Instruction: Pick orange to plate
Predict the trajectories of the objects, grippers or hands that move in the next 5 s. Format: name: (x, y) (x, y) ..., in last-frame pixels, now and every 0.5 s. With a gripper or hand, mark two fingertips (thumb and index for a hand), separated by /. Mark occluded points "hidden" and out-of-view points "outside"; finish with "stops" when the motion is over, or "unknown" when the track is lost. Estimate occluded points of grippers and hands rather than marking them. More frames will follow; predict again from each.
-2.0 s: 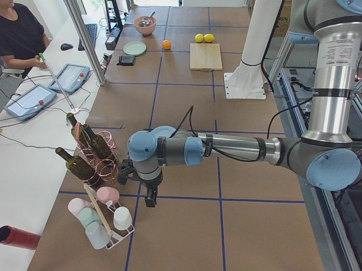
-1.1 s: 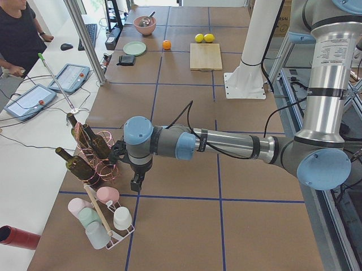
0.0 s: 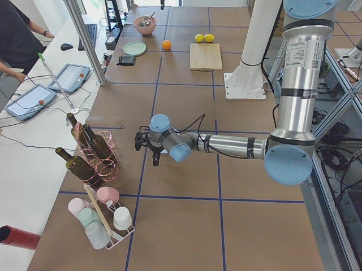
light blue plate: (164, 141) (163, 141) (163, 142) (159, 134) (155, 126) (153, 106) (153, 84) (160, 83) (164, 82) stops
human hand on the left: (25, 75)/(27, 79) (21, 80)/(22, 84) (17, 84)/(17, 89) stops
robot's left gripper: (155, 164)/(156, 149) (158, 161)/(159, 149) (161, 159)/(161, 148) (162, 156)/(162, 151) (163, 144)/(163, 144) (148, 112)/(148, 111) (156, 92)/(156, 92) (164, 91)/(164, 90) (165, 95)/(163, 88) (151, 104)/(152, 92) (141, 109)/(144, 97)
robot's right gripper: (162, 6)/(163, 3) (161, 6)/(163, 4) (161, 6)/(163, 4) (161, 6)/(163, 4) (161, 6)/(163, 4) (162, 9)/(163, 6) (161, 10)/(162, 7) (161, 11)/(163, 8) (161, 11)/(163, 8) (163, 24)/(164, 20) (163, 37)/(164, 32)

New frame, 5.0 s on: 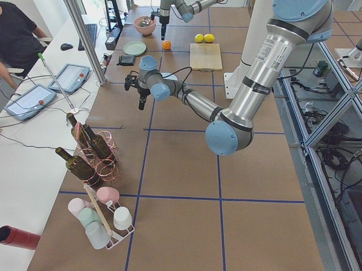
orange: (167, 45) (167, 45) (167, 45) (167, 45) (167, 46) (164, 45) (159, 45) (156, 57) hidden hidden hidden
robot's left gripper: (141, 109)/(144, 97) (141, 112)/(144, 100) (141, 113)/(144, 101) (142, 113)/(144, 101) (142, 113)/(144, 101) (142, 113)/(144, 101) (142, 114)/(144, 102) (142, 116)/(145, 104) (143, 119)/(146, 107) stops
robot's right gripper: (163, 36)/(164, 31) (164, 42)/(163, 36) (165, 43)/(163, 37) (165, 45)/(163, 39) (165, 46)/(164, 40) (164, 45)/(163, 40) (156, 43)/(156, 39) (151, 59)/(153, 54) (150, 70)/(153, 66) (153, 75)/(155, 70) (152, 75)/(155, 68)

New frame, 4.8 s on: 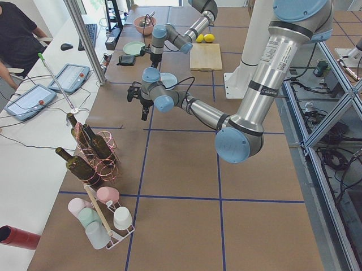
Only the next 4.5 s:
robot's left gripper: (144, 120)/(147, 107) (144, 120)/(147, 107) (142, 117)/(146, 104) (137, 136)/(144, 122) (133, 165)/(143, 150) (134, 200)/(146, 181) (142, 212)/(151, 191) (150, 208)/(156, 186) stops
robot's right gripper: (153, 76)/(155, 69) (151, 71)/(154, 64) (148, 50)/(150, 44) (150, 27)/(150, 21) (158, 8)/(156, 2) outside outside (170, 1)/outside stops

